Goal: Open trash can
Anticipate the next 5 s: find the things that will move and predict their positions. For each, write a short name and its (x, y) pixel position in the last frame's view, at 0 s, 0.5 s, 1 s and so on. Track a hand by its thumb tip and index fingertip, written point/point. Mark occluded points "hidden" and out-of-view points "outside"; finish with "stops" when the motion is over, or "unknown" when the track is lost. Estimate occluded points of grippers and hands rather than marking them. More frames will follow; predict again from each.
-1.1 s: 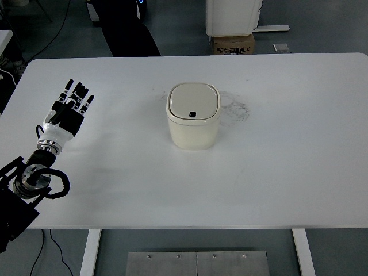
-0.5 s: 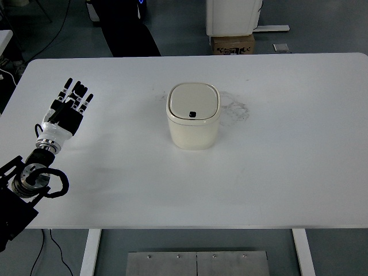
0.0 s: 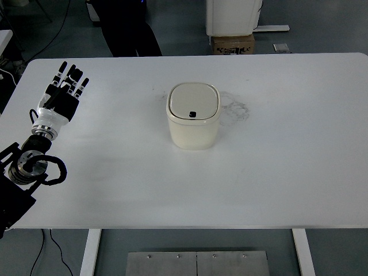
black and white robot hand: (82, 72)/(66, 62) (66, 61)/(51, 52) (79, 44)/(63, 25) (109, 49)/(102, 18) (131, 81)/(143, 40) (151, 111)/(179, 63) (156, 129)/(191, 87) (158, 133)/(196, 92) (161, 141)/(199, 102) (163, 144)/(201, 106) (164, 147)/(202, 109)

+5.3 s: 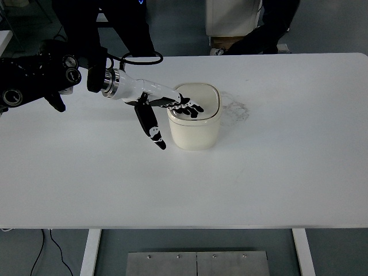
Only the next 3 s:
cream trash can lid: (195, 102) (194, 101) (197, 81) (199, 74) stops
black and white robot hand: (164, 148)/(203, 111) (163, 144)/(202, 107) (176, 103)/(207, 58) (133, 47)/(140, 23) (81, 3)/(61, 0) (51, 36)/(39, 25) (48, 59)/(38, 51)

